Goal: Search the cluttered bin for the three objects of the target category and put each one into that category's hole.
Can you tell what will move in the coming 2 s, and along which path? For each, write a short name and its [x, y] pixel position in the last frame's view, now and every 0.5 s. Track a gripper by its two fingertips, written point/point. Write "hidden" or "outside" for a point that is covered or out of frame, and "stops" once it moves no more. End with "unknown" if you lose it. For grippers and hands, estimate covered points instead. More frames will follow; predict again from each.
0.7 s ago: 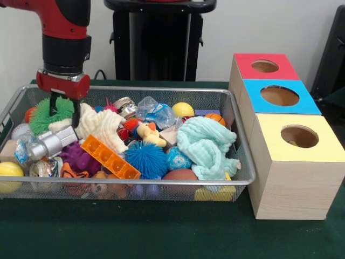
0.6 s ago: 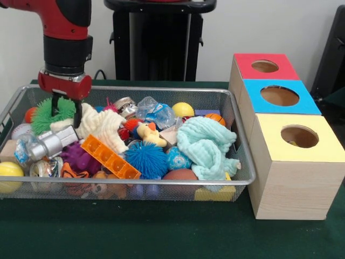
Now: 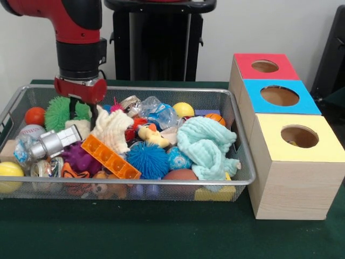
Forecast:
green spiky rubber toy: [67, 114] [72, 115] [74, 115] stops
cream cloth: [106, 129] [114, 133] [120, 134] [123, 136] [125, 136]
silver toy robot: [56, 142] [58, 141] [63, 140] [64, 139] [66, 139]
long orange building block: [111, 158] [118, 158] [120, 158] [117, 160] [115, 161]
blue spiky ball: [148, 160] [152, 161] [155, 161] [157, 161] [158, 161]
yellow plush duck: [153, 136] [157, 137] [161, 138] stops
pink spiky ball: [116, 109] [116, 112] [118, 114] [120, 115] [121, 115]
red and blue spiky ball: [136, 128] [143, 127] [147, 126] stops
crumpled bottle with blue label: [25, 151] [28, 149] [32, 149] stops
gripper: [87, 130]/[72, 126] [97, 136]/[82, 131] [103, 139]/[89, 135] [110, 139]/[97, 135] [115, 140]/[103, 135]

